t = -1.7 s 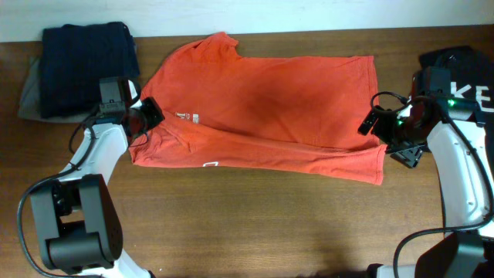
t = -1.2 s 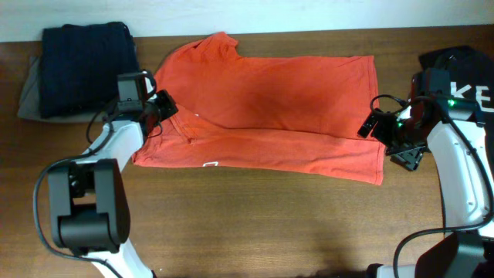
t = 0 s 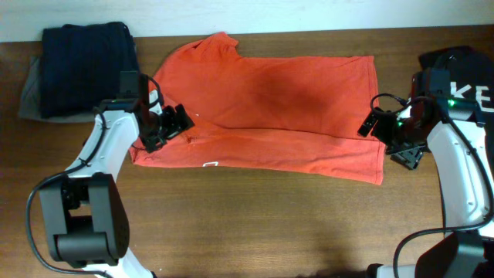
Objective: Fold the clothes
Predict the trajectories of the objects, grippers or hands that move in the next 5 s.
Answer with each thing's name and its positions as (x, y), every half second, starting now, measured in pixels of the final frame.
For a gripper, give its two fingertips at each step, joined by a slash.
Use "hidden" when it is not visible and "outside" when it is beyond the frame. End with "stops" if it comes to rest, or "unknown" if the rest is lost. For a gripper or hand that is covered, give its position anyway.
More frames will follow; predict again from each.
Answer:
robot's left gripper: (167, 142)/(193, 125) (188, 146)/(213, 129) (188, 149)/(208, 132) (190, 142)/(203, 130) (196, 124)/(196, 123) (196, 106)/(197, 105) (197, 110)/(211, 102) (169, 93)/(188, 85) (171, 126)/(189, 112) (175, 117)/(191, 104) (176, 111)/(189, 100)

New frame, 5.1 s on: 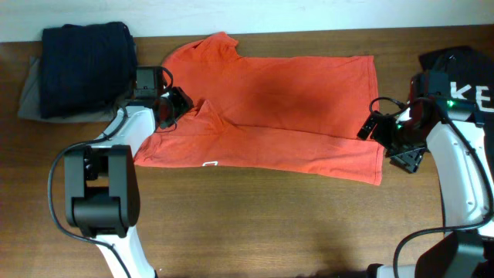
robot's left gripper: (177, 112)/(190, 101) (180, 111)/(190, 101) (183, 100)/(184, 99) (172, 94)/(192, 76) (174, 82)/(200, 68) (196, 24)/(223, 27) (202, 39)/(225, 43) (224, 49)/(245, 54) (219, 40)/(239, 45) (215, 49)/(232, 52) (217, 47)/(222, 48)
robot's right gripper: (359, 138)/(391, 161) (359, 138)/(391, 162) (359, 138)/(391, 162) (359, 138)/(391, 162) (359, 135)/(391, 158) (357, 125)/(388, 148) (356, 132)/(387, 155) (356, 135)/(387, 156) (355, 139)/(388, 160) stops

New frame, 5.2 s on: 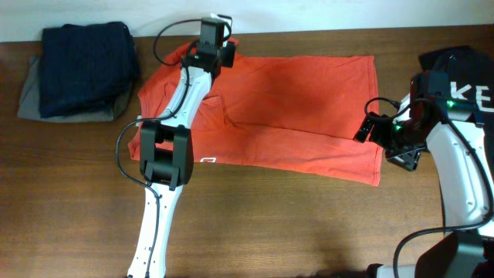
robot's left gripper: (214, 42)/(229, 45) (219, 38)/(235, 39) (225, 49)/(237, 49) (230, 46)/(230, 46) (228, 52)/(228, 52) (228, 57)/(228, 57) (228, 57)/(228, 57) (228, 57)/(228, 57) (228, 57)/(228, 57) (220, 46)/(220, 46) (213, 66)/(213, 66)
robot's right gripper: (355, 138)/(388, 158) (355, 134)/(388, 154) (355, 135)/(388, 155) (365, 93)/(387, 106) (363, 50)/(385, 59) (361, 58)/(383, 65) (364, 56)/(379, 61) (365, 59)/(376, 63) (369, 61)/(369, 62) (376, 49)/(376, 49) (375, 72)/(375, 72)

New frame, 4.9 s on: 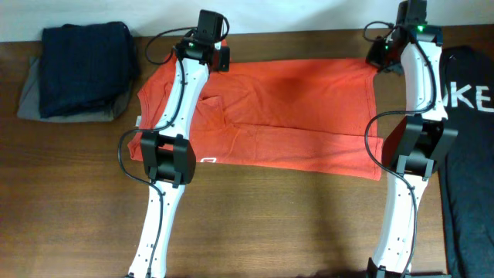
red t-shirt: (259, 111) (258, 117) (255, 120) stops
robot's left gripper: (214, 61)/(214, 61) (210, 75)/(210, 75) (201, 91)/(209, 92) (199, 71)/(218, 72) (221, 55)/(244, 60) (213, 56)/(232, 62) (214, 57)/(230, 63) (217, 61)/(228, 65) (220, 65)/(221, 65) (215, 53)/(215, 53) (205, 69)/(207, 69)
robot's right gripper: (375, 65)/(375, 65) (386, 80)/(386, 80) (386, 91)/(394, 94) (373, 89)/(407, 104) (366, 88)/(399, 104) (351, 88)/(385, 101) stops

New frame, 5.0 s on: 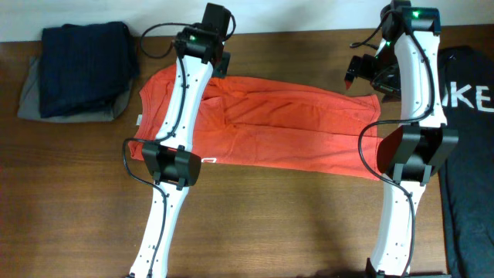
robot's left gripper: (205, 69)/(207, 69) (192, 87)/(192, 87) (189, 87)/(189, 87) (188, 91)/(188, 91) (167, 104)/(188, 109) (187, 90)/(209, 94) (193, 94)/(214, 99) (197, 95)/(210, 99) (201, 99)/(201, 99) (173, 107)/(173, 107) (150, 109)/(151, 109)

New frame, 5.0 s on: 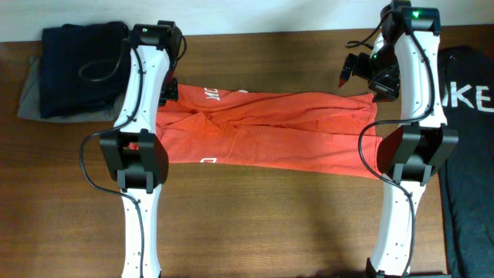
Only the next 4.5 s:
robot's left gripper: (150, 109)/(151, 109) (143, 131)/(150, 132) (142, 117)/(169, 118) (181, 102)/(204, 113) (191, 111)/(208, 125) (194, 117)/(209, 130) (201, 133)/(201, 133) (187, 143)/(194, 147) (169, 128)/(199, 139) (179, 122)/(210, 130)
robot's right gripper: (340, 86)/(372, 100) (336, 84)/(369, 98) (332, 81)/(365, 93) (331, 82)/(365, 93) (331, 82)/(365, 92) (331, 82)/(365, 93) (331, 82)/(365, 93) (331, 82)/(365, 93) (338, 82)/(363, 88) (338, 109)/(363, 120)

